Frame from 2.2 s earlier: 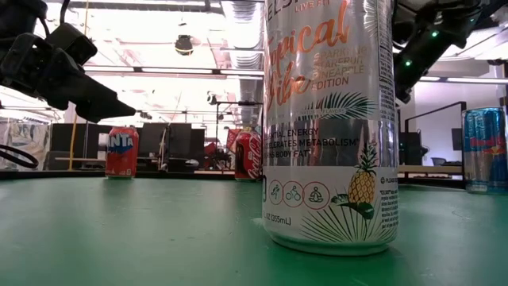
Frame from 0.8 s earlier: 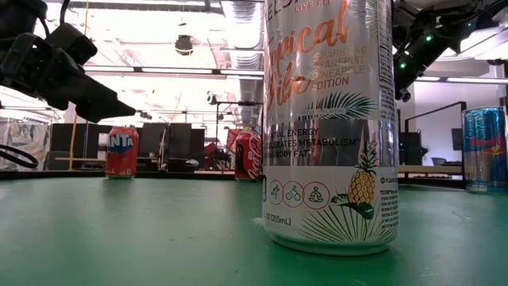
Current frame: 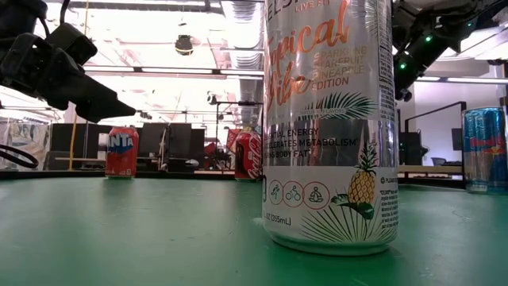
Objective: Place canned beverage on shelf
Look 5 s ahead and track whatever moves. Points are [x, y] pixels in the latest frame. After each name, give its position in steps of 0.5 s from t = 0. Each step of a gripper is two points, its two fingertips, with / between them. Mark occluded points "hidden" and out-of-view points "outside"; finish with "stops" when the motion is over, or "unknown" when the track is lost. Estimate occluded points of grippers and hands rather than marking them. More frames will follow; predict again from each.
robot's right gripper: [359, 118]/[359, 118] [358, 86]/[358, 86] outside outside outside outside outside outside outside outside outside

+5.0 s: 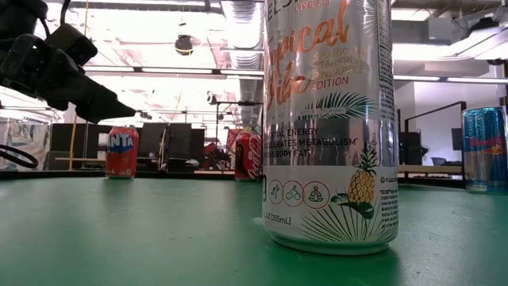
white Celsius Tropical Vibe can: [329, 97] [329, 97] [329, 96] [325, 94] [321, 96] [371, 58] [392, 75] [389, 93] [395, 114] [404, 126] [400, 128]
robot's right gripper: outside outside outside outside/[299, 12] outside/[299, 5] outside [388, 40]/[384, 46] [379, 65]/[381, 67] [384, 89]/[390, 90] [391, 100]/[398, 103] [388, 103]/[395, 106]

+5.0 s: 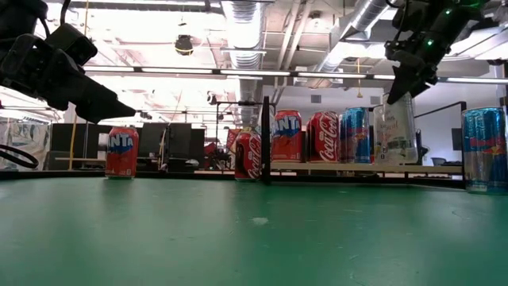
robot's right gripper: [388, 103]/[395, 106] [385, 103]/[395, 107] [384, 90]/[401, 95] [383, 82]/[407, 83] [385, 88]/[412, 89] [382, 95]/[409, 96] [375, 92]/[401, 93] [379, 91]/[405, 91] [379, 98]/[406, 97] [383, 85]/[409, 85] [387, 92]/[415, 92]

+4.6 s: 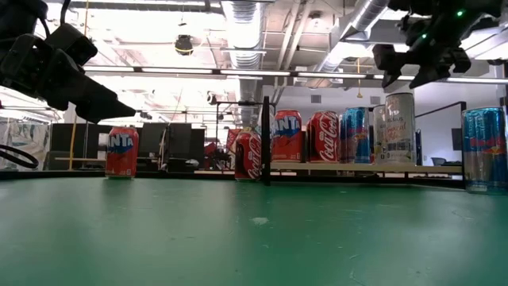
robot's right gripper: [383, 84]/[409, 85] [387, 92]/[414, 92] [385, 92]/[414, 91] [387, 102]/[419, 102] [392, 102]/[412, 102] [402, 96]/[405, 96] [397, 98]/[399, 98] [396, 119]/[396, 119] [399, 122]/[399, 122] [408, 125]/[408, 125] [400, 127]/[400, 127]

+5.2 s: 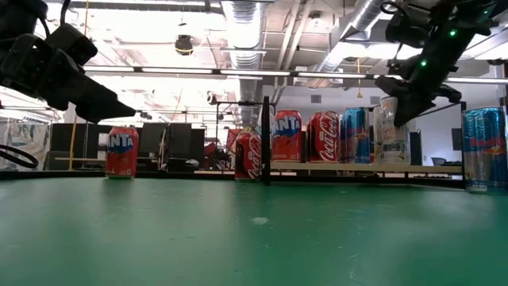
robot's right gripper: [395, 125]/[396, 125] [405, 125]/[405, 125] [408, 126]/[408, 126] [399, 125]/[399, 125] [401, 124]/[401, 124] [401, 125]/[401, 125] [399, 133]/[399, 133] [401, 138]/[402, 138] stops

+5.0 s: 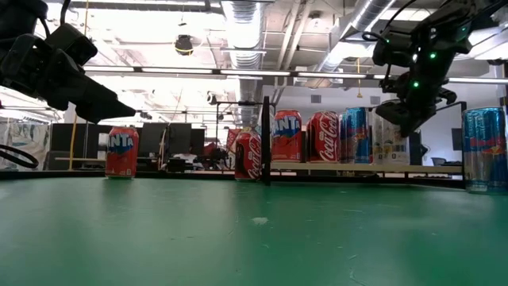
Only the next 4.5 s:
robot's left gripper: [135, 112]/[118, 100] [135, 112]/[118, 100] [135, 112]/[118, 100] [135, 112]/[118, 100] [136, 113]/[125, 95] [143, 82]/[152, 64] [123, 97]/[143, 98] [115, 121]/[133, 125] [118, 124]/[135, 126] [113, 144]/[131, 147]
robot's right gripper: [403, 135]/[403, 135] [401, 135]/[402, 135] [376, 89]/[377, 89] [388, 40]/[389, 41] [391, 44]/[392, 45] [371, 50]/[371, 51] [366, 74]/[366, 74] [383, 87]/[383, 87] [381, 34]/[380, 34] [393, 56]/[392, 56]

